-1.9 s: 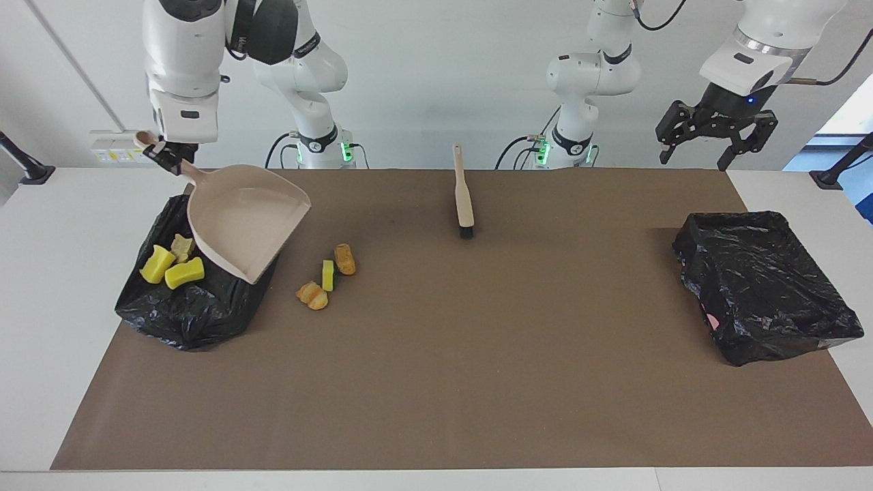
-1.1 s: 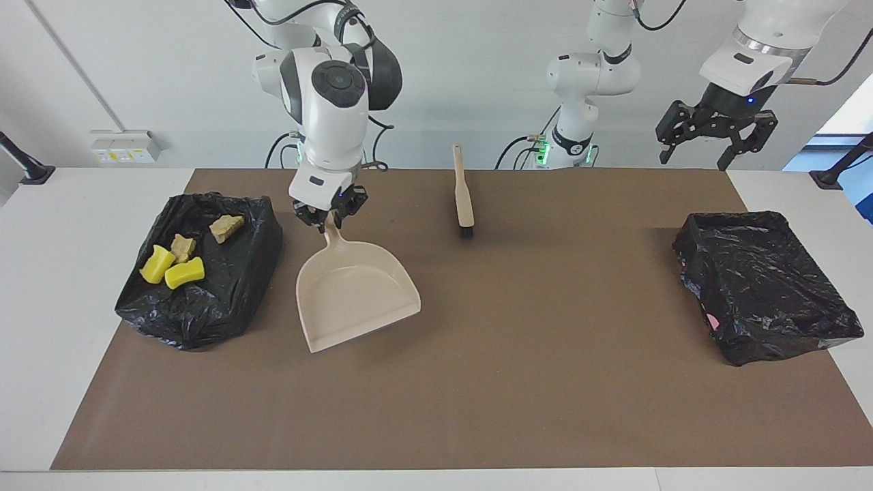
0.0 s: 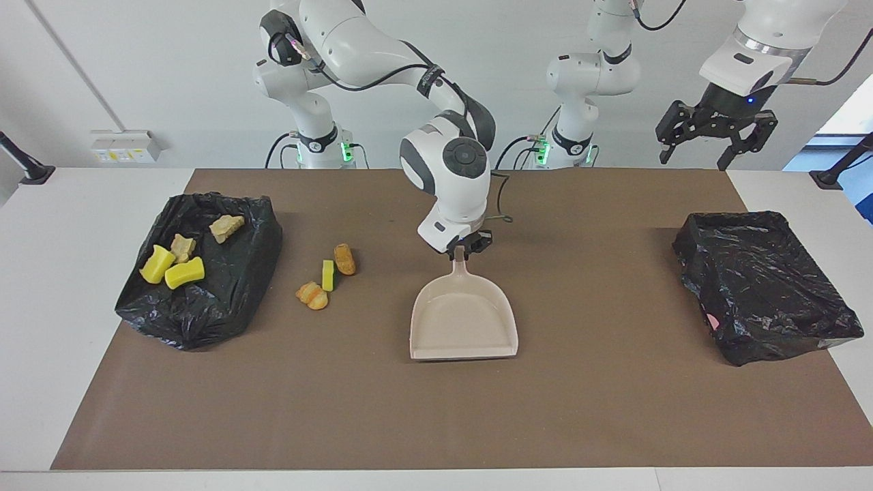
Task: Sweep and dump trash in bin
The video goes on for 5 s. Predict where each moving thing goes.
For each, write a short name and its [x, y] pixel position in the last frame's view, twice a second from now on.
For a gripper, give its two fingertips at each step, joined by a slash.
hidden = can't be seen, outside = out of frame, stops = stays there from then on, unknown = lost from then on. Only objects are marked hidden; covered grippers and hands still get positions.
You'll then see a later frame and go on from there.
robot's left gripper: [667, 160]/[721, 166] [667, 160]/[721, 166] [667, 160]/[721, 166] [667, 160]/[721, 166] [661, 173]/[716, 179] [598, 222]/[649, 230] [518, 254]/[564, 264] [471, 274]/[510, 282] [461, 272]/[498, 279] [462, 273]/[494, 277] [471, 276]/[484, 278]
robot's right gripper: [453, 258]/[465, 258] [463, 260]/[475, 260] [467, 261]/[485, 261] [455, 240]/[493, 238] [432, 176]/[471, 174] [433, 151]/[469, 148] [430, 147]/[463, 144] [438, 153]/[470, 150] [442, 160]/[473, 158] [443, 165]/[473, 163] [444, 169]/[472, 167]

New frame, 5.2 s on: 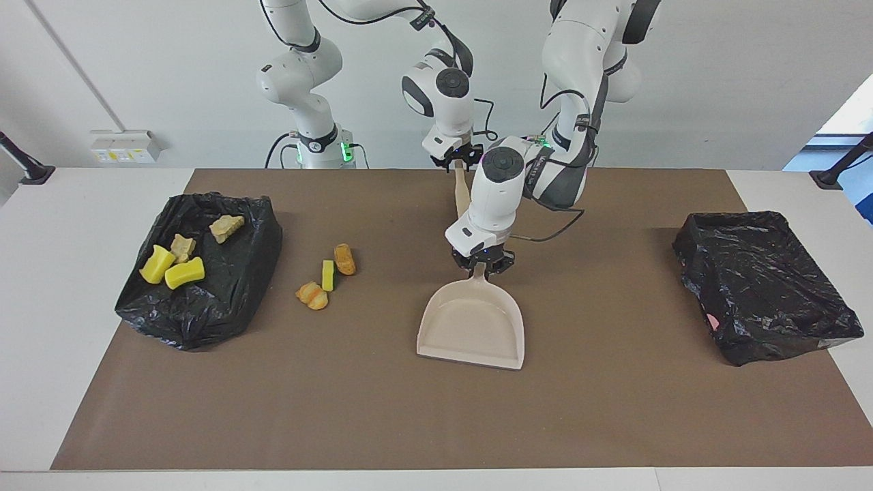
beige dustpan: [472, 321] [479, 324] [484, 320] [482, 311] [477, 306] [465, 292] [458, 274] [455, 262] stops
beige hand brush with black bristles: [462, 196] [462, 196] [453, 194] [431, 188] [378, 203] [315, 234] [297, 257] [314, 255] [350, 245] [386, 235] [412, 228]
striped golden bread piece: [312, 296] [312, 296] [312, 296] [312, 296] [312, 296] [312, 296] [315, 296] [327, 293] [363, 282] [401, 271] [429, 268]
yellow sponge piece: [329, 276] [329, 276] [329, 276] [329, 276] [329, 276] [329, 276] [329, 276] [334, 272] [368, 263] [404, 252] [431, 245]
brown oval nugget: [345, 259] [345, 259] [345, 259] [345, 259] [345, 259] [345, 259] [345, 259] [346, 258] [375, 247] [408, 236] [433, 230]
robot's left gripper: [471, 276]/[484, 278] [493, 277]/[506, 282] [508, 279]/[519, 286] [519, 279]/[527, 289] [515, 276]/[522, 287] [506, 271]/[511, 282] [497, 253]/[500, 264] [492, 240]/[496, 250] stops
robot's right gripper: [448, 171]/[469, 169] [456, 171]/[464, 171] [455, 169]/[464, 168] [429, 157]/[438, 157] [375, 168]/[385, 169] [307, 197]/[317, 198] [285, 224]/[295, 224] [304, 221]/[314, 221] [340, 213]/[349, 212] [375, 204]/[384, 202] [407, 196]/[416, 194]

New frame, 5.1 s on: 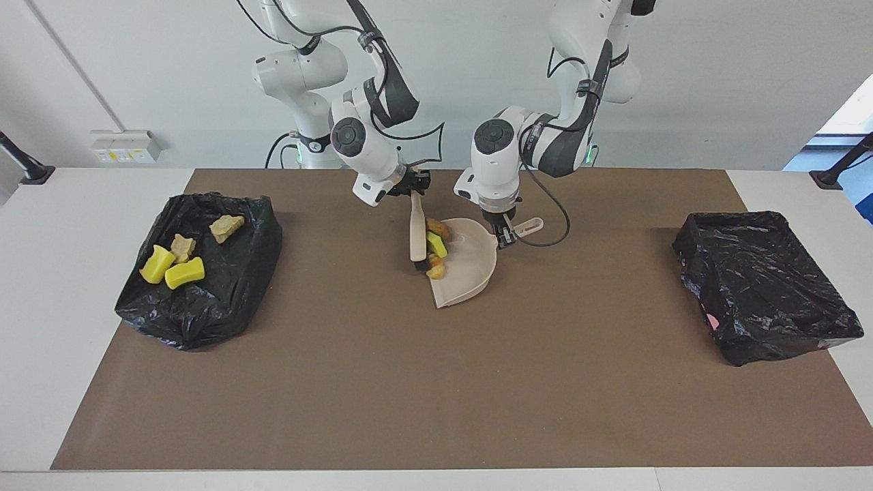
beige dustpan: [461, 259] [462, 261] [466, 259] [486, 271] [520, 283] [596, 282] [684, 275] [772, 262] [813, 250] [826, 245] [834, 242]
beige hand brush with black bristles: [417, 226] [432, 221] [407, 215] [392, 200] [406, 191] [416, 191] [422, 194] [426, 198] stops
striped golden bread piece: [435, 267] [442, 270] [443, 267] [461, 276] [494, 288] [572, 288] [660, 283] [749, 270] [789, 258] [771, 260] [730, 272]
yellow sponge piece: [436, 244] [461, 259] [464, 260] [483, 272] [517, 283] [594, 281] [681, 273] [766, 255] [807, 243] [800, 240] [770, 250]
brown oval nugget: [438, 229] [482, 263] [485, 267] [506, 280] [544, 292] [624, 288] [715, 276] [804, 258] [843, 246] [814, 260] [759, 285]
robot's left gripper: [498, 237]/[502, 247] [500, 238]/[504, 248] [505, 243]/[507, 254] [530, 258]/[533, 269] [572, 269]/[576, 280] [643, 257]/[652, 268] [729, 244]/[742, 255] [816, 219]/[833, 229] [868, 207]/outside outside outside
robot's right gripper: [414, 194]/[422, 192] [426, 186]/[435, 183] [399, 178]/[409, 177] [390, 162]/[399, 162] [407, 155]/[416, 155] [420, 158]/[429, 159] [421, 161]/[430, 162] [422, 167]/[431, 167] stops

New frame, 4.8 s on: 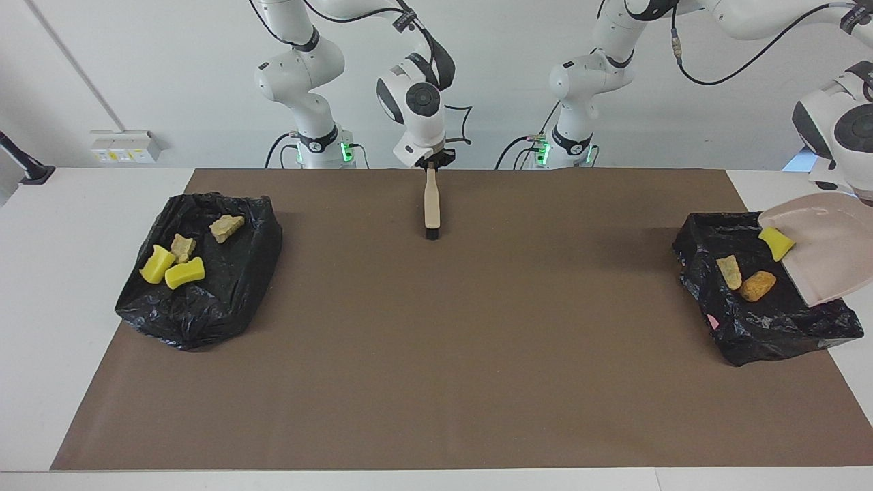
beige dustpan: [832, 244] [828, 243] [812, 249] [738, 263] [668, 275] [601, 292] [539, 311] [496, 321] [458, 321] [428, 317] [416, 316]
robot's left gripper: outside outside outside [792, 230]/[801, 243] [719, 238]/[729, 250] [637, 248]/[649, 258] [560, 264]/[573, 273] [503, 269]/[518, 274] [464, 270]/[479, 273] [431, 267]/[445, 269] [416, 272]/[429, 273]
robot's right gripper: [427, 169]/[436, 169] [428, 172]/[436, 172] [427, 172]/[437, 172] [421, 172]/[451, 171] [421, 175]/[453, 173] [399, 177]/[434, 178] [367, 175]/[406, 176] [290, 181]/[334, 179] [234, 178]/[281, 180] [203, 162]/[252, 165] [208, 159]/[257, 160]

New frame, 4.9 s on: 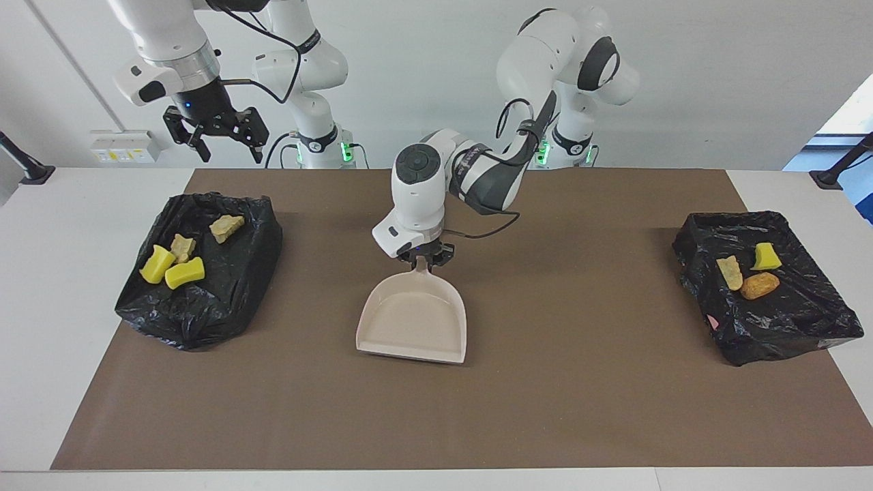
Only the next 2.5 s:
beige dustpan: [413, 314] [427, 326] stops
robot's left gripper: [416, 269]/[429, 270] [426, 281]/[439, 282] [425, 285]/[443, 286] [443, 277]/[484, 278] [534, 250]/[579, 253] [631, 181]/[681, 188]

